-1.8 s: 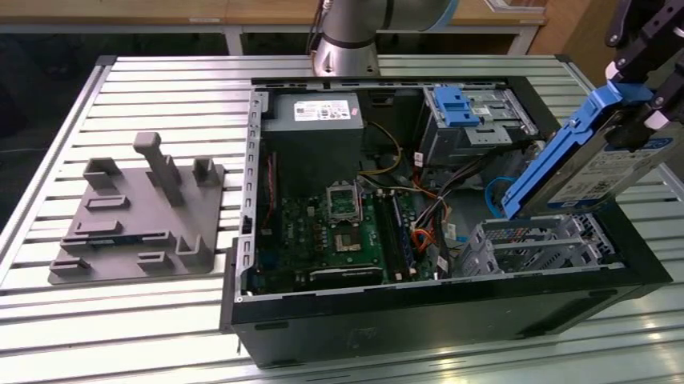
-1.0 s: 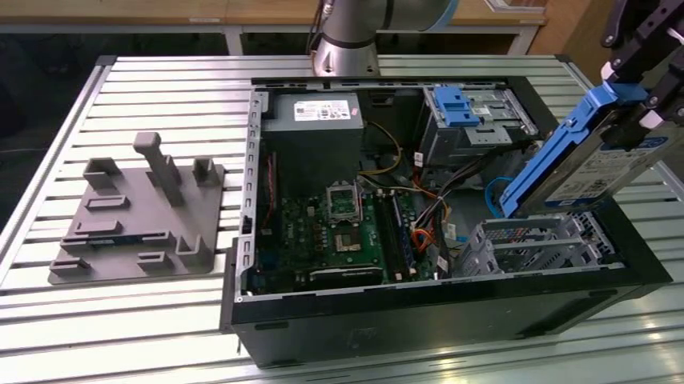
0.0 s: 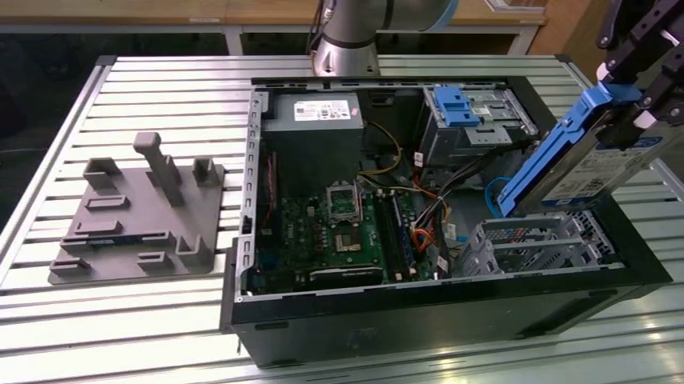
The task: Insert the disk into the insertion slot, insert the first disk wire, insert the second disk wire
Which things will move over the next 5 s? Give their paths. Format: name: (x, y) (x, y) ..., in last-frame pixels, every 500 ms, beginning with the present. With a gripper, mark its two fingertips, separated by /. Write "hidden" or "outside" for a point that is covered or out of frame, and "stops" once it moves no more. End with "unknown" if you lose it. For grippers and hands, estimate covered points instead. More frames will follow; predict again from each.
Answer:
hard disk in blue caddy: (587, 157) (586, 158) (584, 159) (583, 160) (581, 162) (579, 165) (577, 168) (576, 170) (573, 172) stops
gripper: (587, 113)/(606, 138) (586, 115)/(604, 139) (584, 117)/(603, 141) (583, 120)/(600, 144) (580, 123)/(598, 147) (578, 126)/(595, 150) (576, 130)/(592, 154) (574, 133)/(590, 158) (572, 136)/(587, 161) (570, 139)/(585, 163) (568, 142)/(583, 166)

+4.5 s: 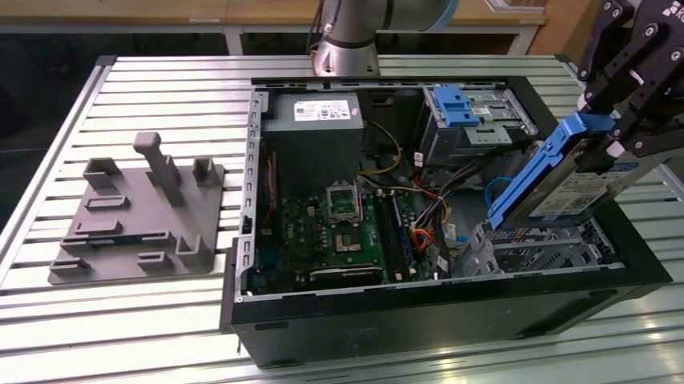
hard disk in blue caddy: (571, 174) (569, 176) (568, 177) (567, 179) (565, 180) (565, 182) (564, 183) stops
gripper: (570, 139)/(585, 163) (568, 142)/(583, 166) (567, 144)/(581, 168) (566, 145)/(580, 169) (564, 147)/(579, 171) (563, 149)/(577, 173) (562, 150)/(577, 174) (561, 152)/(576, 175) (561, 153)/(576, 177) stops

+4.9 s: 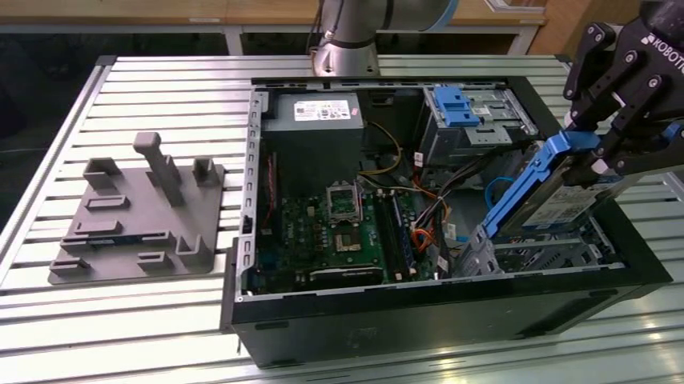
hard disk in blue caddy: (560, 187) (561, 186) (562, 186) (563, 186) (562, 187) (560, 189) (558, 191) (556, 192) (549, 202) (538, 217) (527, 233)
gripper: (558, 157)/(573, 181) (560, 155)/(574, 179) (561, 153)/(576, 177) (562, 153)/(577, 177) (561, 155)/(576, 179) (558, 156)/(573, 180) (556, 158)/(571, 182) (553, 163)/(567, 186) (550, 168)/(563, 192) (545, 174)/(558, 198) (541, 180)/(554, 203)

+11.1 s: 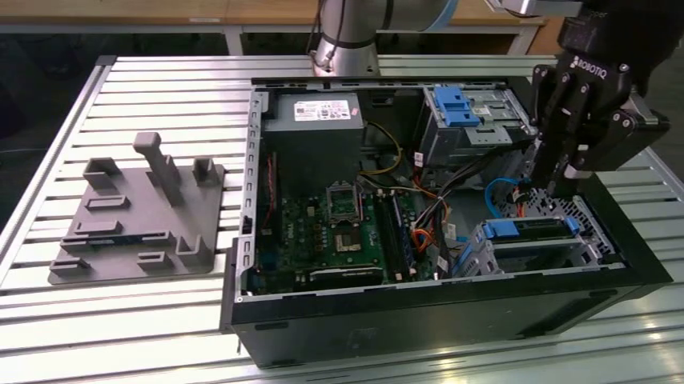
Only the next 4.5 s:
gripper: (537, 175)/(558, 198) (538, 180)/(552, 194) (547, 179)/(561, 192) (555, 175)/(570, 187) (546, 165)/(559, 177) (546, 168)/(559, 180) (544, 169)/(556, 180) (540, 173)/(552, 184) stops

